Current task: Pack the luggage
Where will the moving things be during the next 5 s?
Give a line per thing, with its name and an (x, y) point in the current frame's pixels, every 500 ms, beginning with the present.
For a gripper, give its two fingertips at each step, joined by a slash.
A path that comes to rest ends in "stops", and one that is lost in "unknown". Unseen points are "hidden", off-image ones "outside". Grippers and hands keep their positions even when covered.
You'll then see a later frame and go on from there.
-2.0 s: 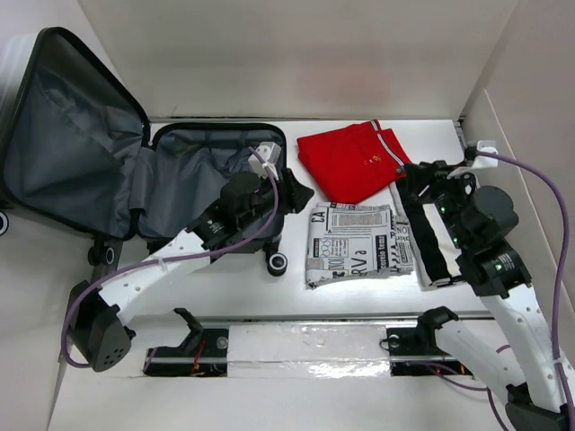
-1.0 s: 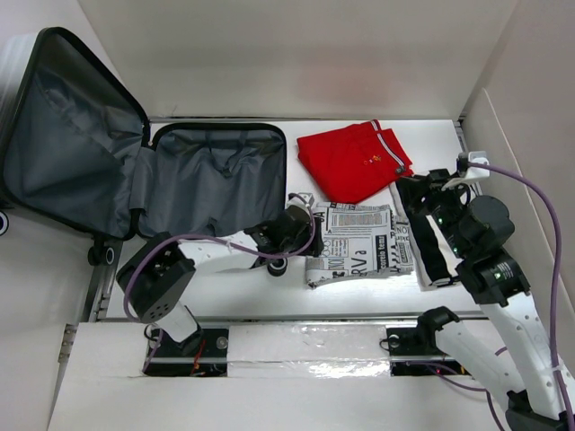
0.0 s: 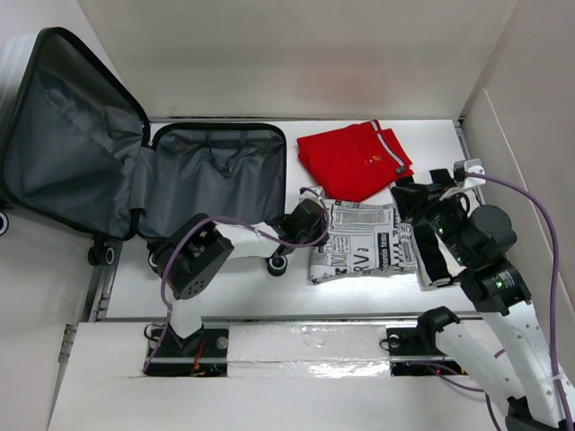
newspaper-print garment: (362, 240) (319, 203) (255, 170) (223, 181) stops
robot's left gripper: (324, 235)/(328, 236) (314, 165)/(319, 165) (213, 160)/(218, 158) (175, 191)/(192, 181) (267, 132)/(270, 131) (322, 176)/(325, 176) (307, 177)/(332, 165) (315, 178)/(336, 163) (306, 183)/(328, 171) (312, 173)/(329, 161) (327, 163)/(330, 161)
robot's right gripper: (393, 186)/(406, 182) (382, 182)/(395, 180) (376, 188)/(390, 187) (371, 193)/(372, 192) (346, 196)/(367, 195) (348, 179)/(368, 181) (383, 170)/(410, 174) (378, 179)/(405, 177) (373, 183)/(399, 179) (370, 186)/(394, 180) (370, 189)/(393, 180)

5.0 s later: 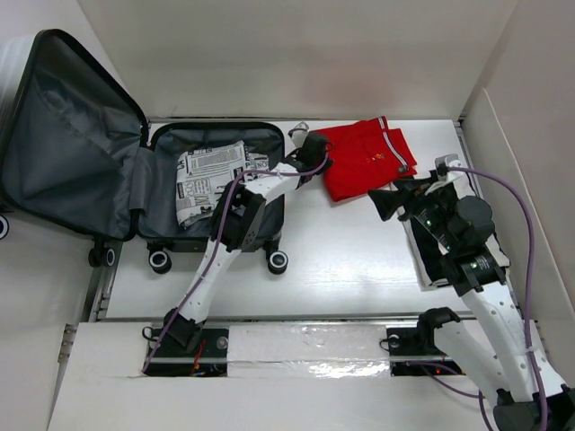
newspaper-print garment: (221, 181) (221, 181) (221, 181) (216, 187) (211, 189) hidden (211, 189) stops
red folded garment: (362, 158) (307, 146) (252, 160) (228, 176) (221, 181) stops
black-and-white striped garment: (447, 227) (447, 227) (447, 227) (447, 227) (447, 227) (447, 227) (447, 227) (431, 218) (391, 203) (375, 196) (375, 196)
robot's left gripper: (327, 163)/(330, 161) (303, 130)/(306, 128) (209, 169)/(212, 166) (185, 188)/(188, 185) (166, 188)/(180, 175) (222, 137)/(225, 137) (298, 198)/(301, 198) (305, 216)/(311, 217) (303, 219)/(310, 220) (320, 229)/(339, 229) (335, 202)/(358, 194)
robot's right gripper: (370, 189)/(393, 180) (366, 192)/(389, 189) (368, 194)/(392, 191) (371, 193)/(394, 191) (380, 193)/(403, 197) (402, 194)/(421, 202) (393, 192)/(407, 198) (380, 184)/(382, 185) (335, 170)/(336, 170) (336, 135)/(352, 143) (367, 173)/(388, 174)

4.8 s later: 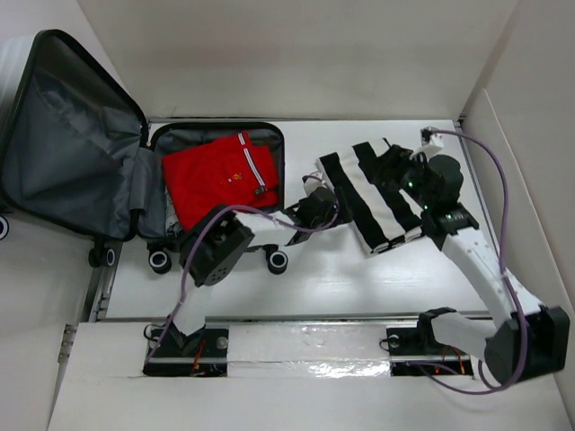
space-print suitcase: (131, 161) (131, 161) (131, 161) (131, 161) (131, 161) (131, 161) (131, 161) (131, 161) (131, 161) (131, 160) (147, 155)
black-and-white striped garment: (375, 196) (375, 196) (340, 179) (293, 156) (236, 151) (217, 168) (213, 176) (212, 178) (212, 178) (212, 178) (217, 176)
robot's left gripper: (328, 218)/(352, 212) (341, 196)/(359, 190) (344, 191)/(347, 190) (286, 114)/(289, 113) (190, 165)/(193, 164) (168, 185)/(171, 183) (173, 198)/(177, 195) (132, 184)/(136, 180) (84, 253)/(95, 225) (63, 235)/(68, 220) (79, 208)/(81, 204)
robot's right gripper: (361, 161)/(380, 164) (377, 178)/(399, 176) (388, 185)/(411, 180) (382, 193)/(404, 191) (381, 194)/(403, 192) (377, 199)/(398, 194) (377, 199)/(398, 194) (376, 202)/(376, 202) (361, 211)/(367, 208) (354, 215)/(360, 211) (353, 215)/(359, 211)

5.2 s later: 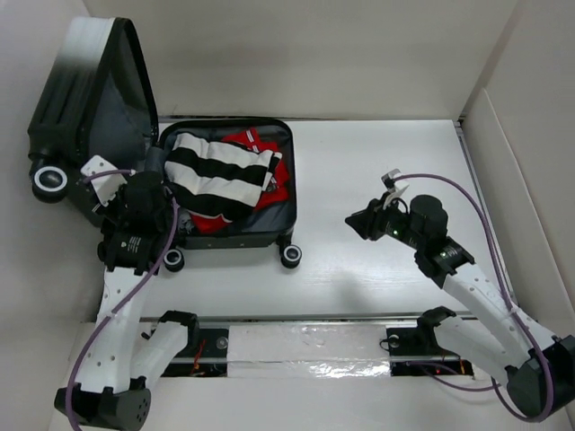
space-print suitcase: (159, 152) (188, 145) (198, 141) (172, 147) (169, 147) (169, 147) (170, 147) (188, 138) (221, 150) (256, 164) (291, 171)
newspaper-print garment: (221, 185) (241, 177) (249, 173) hidden (249, 173) (249, 173) (249, 173) (253, 171) hidden hidden hidden
red folded garment: (232, 180) (251, 172) (259, 167) (259, 167) (259, 167) (259, 167) (259, 167) (261, 165) (260, 166) (272, 173) (298, 186)
black-and-white striped garment: (221, 175) (241, 166) (250, 163) (250, 163) (250, 163) (250, 163) (250, 162) (252, 161) hidden hidden hidden
robot's left gripper: (108, 203)/(112, 199) (149, 190)/(155, 186) (212, 184)/(216, 184) (244, 192)/(251, 192) (119, 207)/(137, 184) (76, 200)/(92, 172) (74, 197)/(81, 185) (107, 173)/(110, 169) (196, 179)/(204, 177) (301, 197)/(327, 204) (213, 120)/(229, 113)
robot's right gripper: (345, 218)/(351, 215) (329, 202)/(347, 198) (305, 195)/(323, 193) (305, 195)/(322, 194) (304, 191)/(322, 188) (305, 195)/(323, 191) (303, 196)/(321, 192) (308, 193)/(317, 191) (309, 192)/(318, 190) (306, 198)/(319, 196) (350, 210)/(365, 211)

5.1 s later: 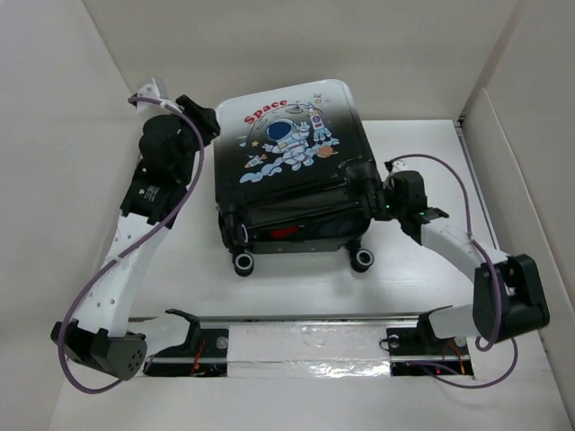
space-print suitcase: (296, 172) (298, 181) (302, 188) (305, 186) (302, 183) (296, 183) (302, 187) (302, 187) (296, 184) (282, 175) (267, 177)
robot's left gripper: (199, 119)/(214, 111) (212, 164)/(232, 154) (202, 172)/(217, 161) (209, 212)/(217, 203) (229, 221)/(238, 215) (237, 251)/(255, 244) (208, 203)/(221, 192) (178, 141)/(188, 126) (198, 166)/(208, 155) (197, 221)/(206, 210) (214, 245)/(219, 241)
robot's right gripper: (360, 206)/(370, 207) (375, 179)/(404, 183) (413, 175)/(416, 176) (378, 187)/(388, 189) (352, 143)/(361, 143) (357, 113)/(383, 114) (371, 162)/(371, 162) (372, 216)/(372, 216) (364, 211)/(364, 211) (341, 142)/(343, 142) (327, 140)/(344, 135)

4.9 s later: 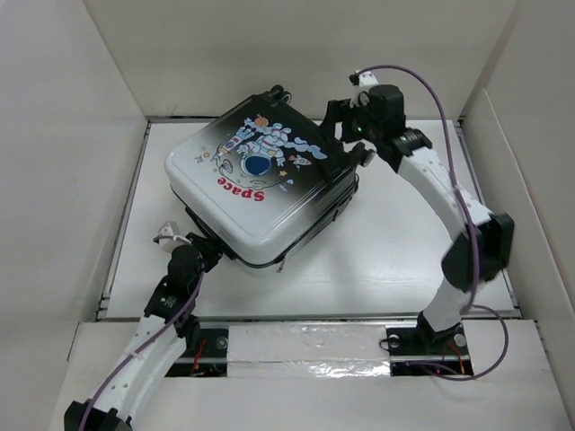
space-print suitcase: (266, 178) (270, 175) (290, 168) (290, 168) (290, 168) (291, 167) (294, 165) (305, 162) stops
robot's left gripper: (213, 245)/(219, 240) (223, 243)/(226, 240) (262, 242)/(265, 241) (254, 242)/(259, 240) (253, 248)/(263, 243) (261, 251)/(270, 249) (275, 244)/(284, 243) (298, 242)/(307, 241) (252, 220)/(270, 215) (166, 146)/(174, 130) (210, 188)/(218, 175)
robot's right gripper: (320, 129)/(343, 124) (316, 257)/(317, 255) (317, 256)/(330, 245) (344, 242)/(356, 235) (333, 248)/(343, 238) (332, 239)/(336, 234) (328, 242)/(328, 242) (325, 256)/(325, 256) (303, 250)/(303, 250) (305, 254)/(305, 254) (309, 258)/(309, 258)

